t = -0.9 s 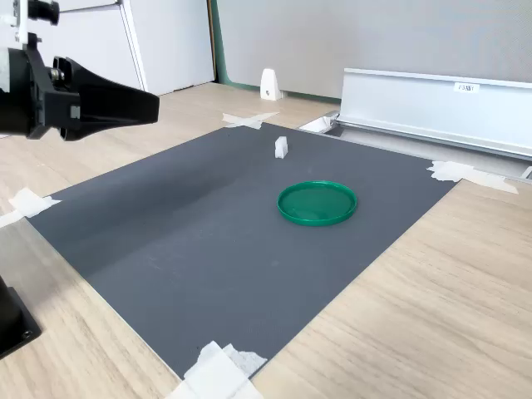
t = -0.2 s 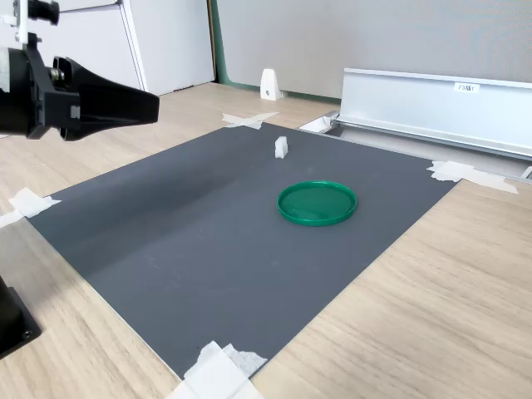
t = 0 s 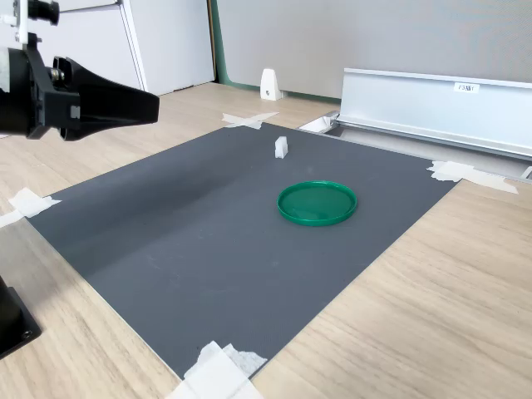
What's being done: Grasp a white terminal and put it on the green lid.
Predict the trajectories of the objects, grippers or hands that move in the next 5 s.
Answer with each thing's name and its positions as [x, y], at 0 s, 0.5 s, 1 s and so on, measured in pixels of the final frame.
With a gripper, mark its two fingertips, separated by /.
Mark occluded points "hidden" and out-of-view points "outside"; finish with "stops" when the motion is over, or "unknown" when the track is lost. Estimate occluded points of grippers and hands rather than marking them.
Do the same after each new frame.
gripper: [153, 110]/[153, 110] [153, 110]/[153, 110] [152, 109]/[152, 109] [154, 121]/[154, 121] [175, 101]/[175, 101] [225, 77]/[227, 77] [234, 65]/[278, 67] [248, 104]/[295, 108] [231, 122]/[277, 129] [235, 127]/[281, 132] [234, 133]/[281, 139]

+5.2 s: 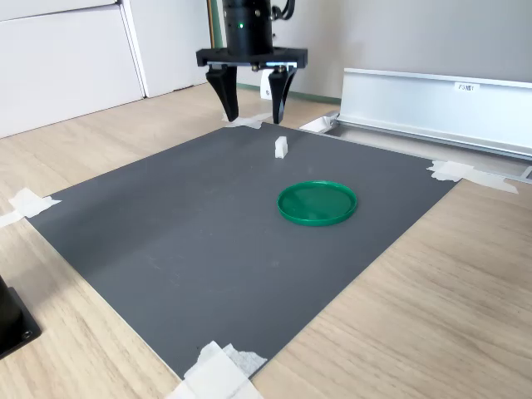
white terminal block: [281, 147] [281, 147] [281, 147] [281, 147] [278, 144] [288, 140] [300, 155] [308, 177] [313, 190] stops
gripper: [233, 120]/[280, 124] [248, 118]/[296, 122] [251, 134]/[298, 139] [256, 150]/[301, 155] [276, 151]/[284, 152] [281, 119]/[287, 120] [306, 181]/[314, 182] [311, 197]/[318, 199] [289, 197]/[339, 211] [280, 72]/[322, 72] outside

